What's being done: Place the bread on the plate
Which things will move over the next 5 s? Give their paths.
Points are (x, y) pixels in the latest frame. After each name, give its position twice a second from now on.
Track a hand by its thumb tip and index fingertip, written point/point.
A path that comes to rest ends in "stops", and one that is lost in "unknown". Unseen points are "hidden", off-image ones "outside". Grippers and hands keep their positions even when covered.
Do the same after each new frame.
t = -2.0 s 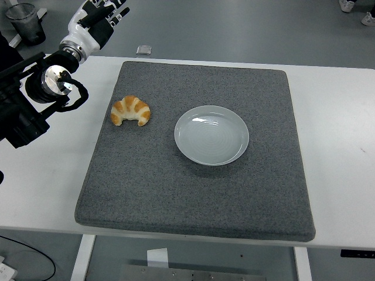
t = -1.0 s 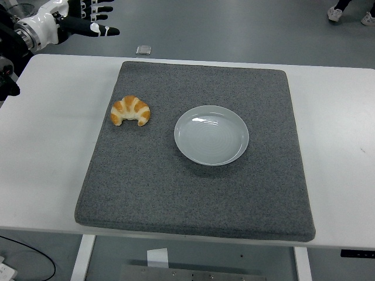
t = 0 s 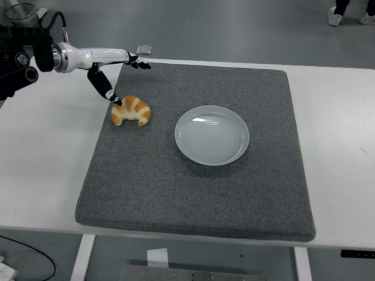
golden croissant: (131, 111) (131, 111) (131, 111) (131, 111) (131, 111) (131, 111) (131, 111) (130, 110) (127, 108) (128, 104) (127, 74)
black and white robot hand: (121, 105)/(151, 67) (117, 116)/(149, 83) (123, 119)/(153, 87) (124, 122)/(154, 91) (128, 124)/(156, 93) (128, 127)/(155, 97) (130, 127)/(156, 100) (131, 124)/(151, 107) (132, 120)/(147, 108) (133, 114)/(148, 103) (132, 84)/(147, 73)

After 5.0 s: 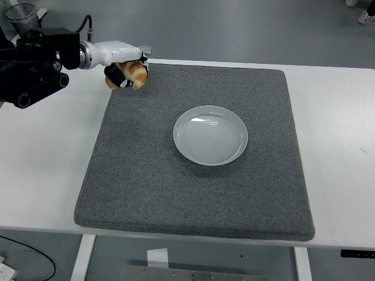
golden croissant: (127, 74) (123, 22) (142, 17) (183, 31) (216, 63) (226, 99) (217, 122) (208, 128) (205, 131) (201, 132) (199, 132)
black and white robot hand: (132, 84)/(147, 73) (130, 33)/(146, 21) (148, 30)/(166, 17) (189, 44)/(209, 33) (221, 77)/(242, 68) (230, 112)/(250, 105) (220, 134)/(240, 127) (211, 139)/(230, 132) (207, 141)/(226, 133) (204, 141)/(223, 133) (202, 142)/(221, 133)

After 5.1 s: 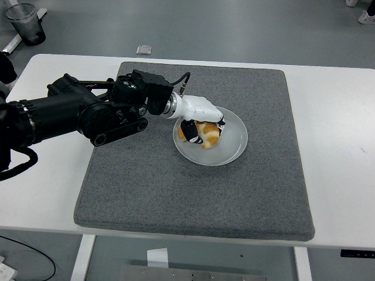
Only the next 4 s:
black and white robot hand: (202, 142)/(220, 133) (202, 142)/(220, 134) (203, 143)/(232, 132) (214, 128)/(254, 98) (221, 97)/(257, 54) (218, 73)/(247, 21) outside outside (107, 0)/(95, 0)

